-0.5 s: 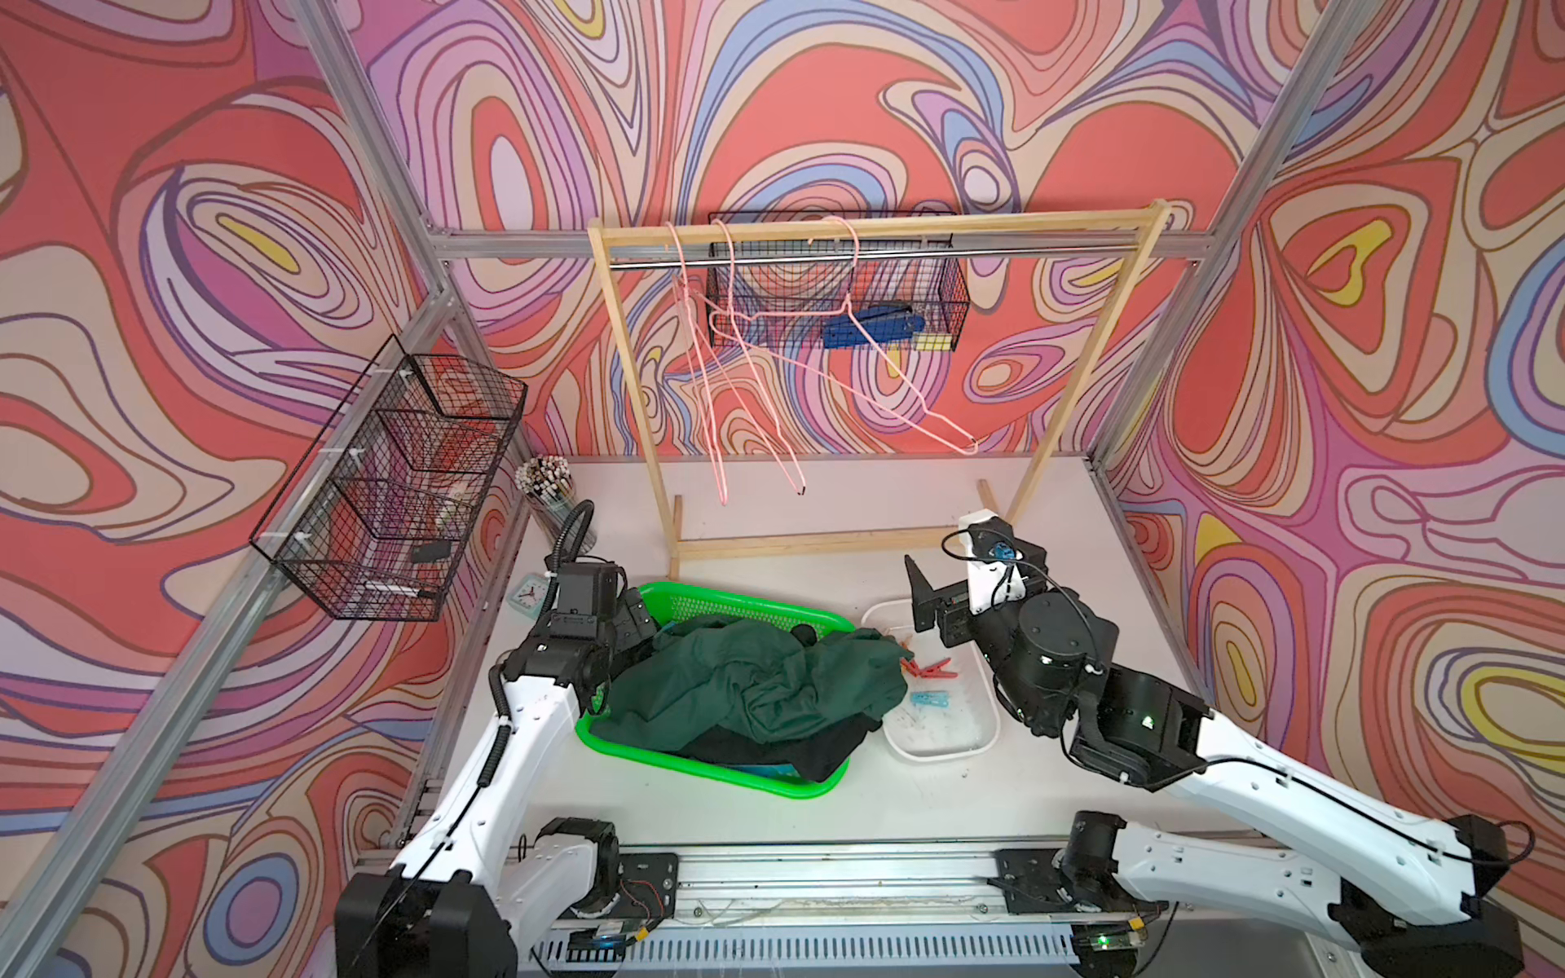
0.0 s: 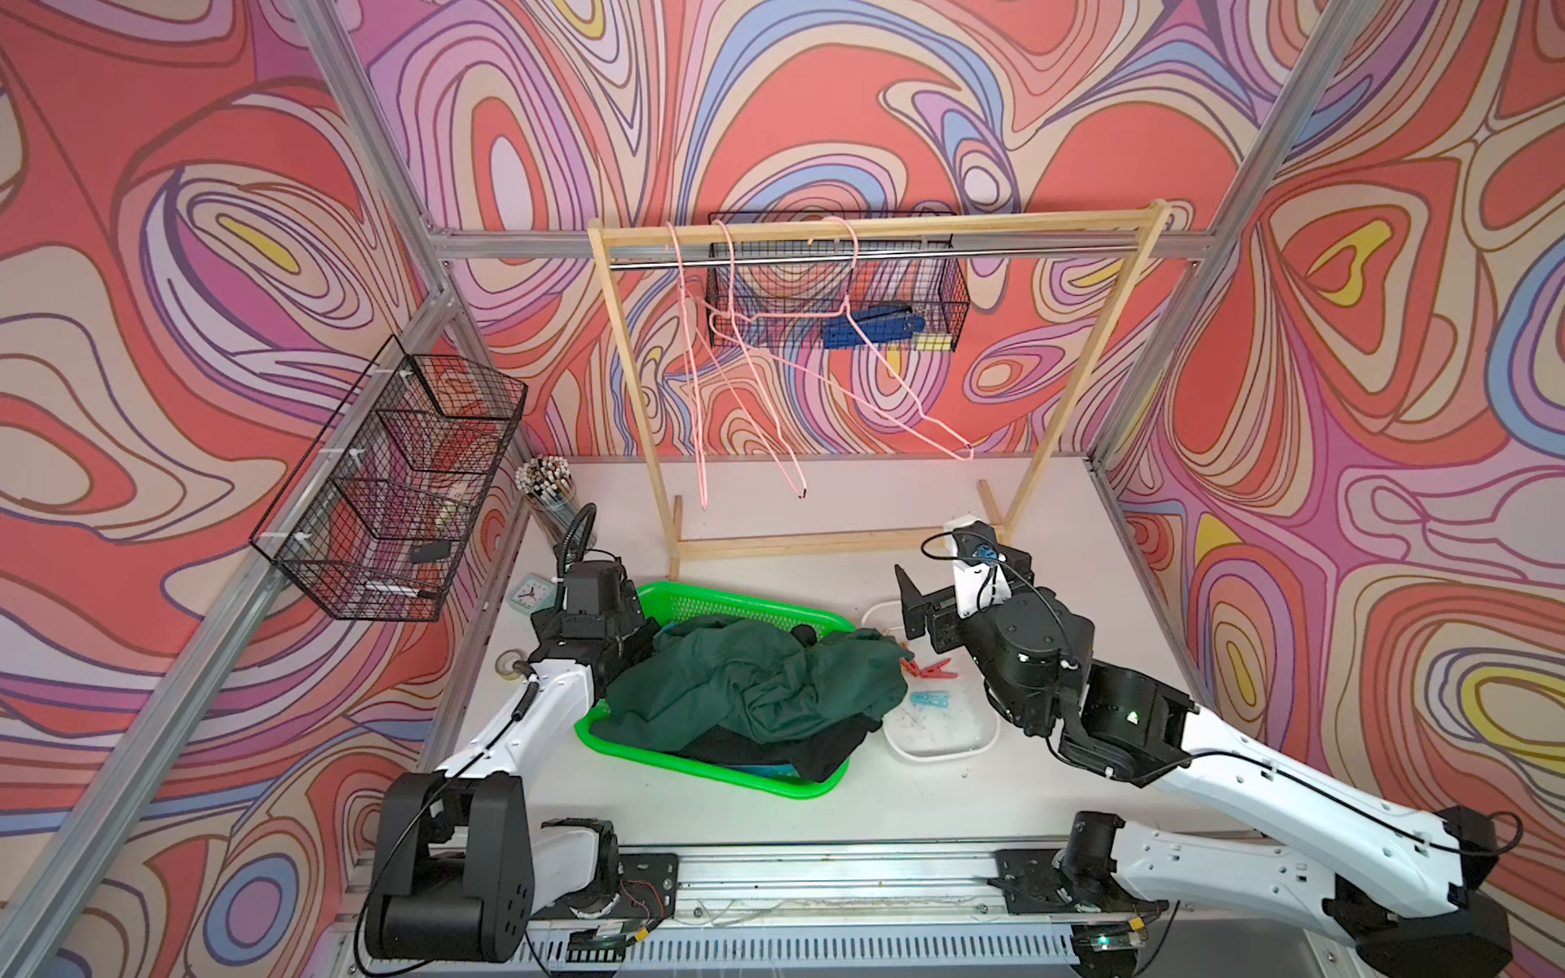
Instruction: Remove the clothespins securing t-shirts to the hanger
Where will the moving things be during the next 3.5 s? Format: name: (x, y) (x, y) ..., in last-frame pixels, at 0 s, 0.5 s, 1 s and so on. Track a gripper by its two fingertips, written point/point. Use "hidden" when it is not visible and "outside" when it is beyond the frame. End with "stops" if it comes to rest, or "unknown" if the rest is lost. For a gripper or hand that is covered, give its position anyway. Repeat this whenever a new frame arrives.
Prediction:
robot's left gripper: (555, 614)/(617, 593) (563, 591)/(623, 574) (593, 573)/(651, 567) stops
robot's right gripper: (898, 567)/(974, 540) (904, 564)/(979, 544) (934, 544)/(1003, 541) (976, 537)/(1040, 547) (1000, 549)/(1062, 562) (995, 577)/(1056, 587) stops

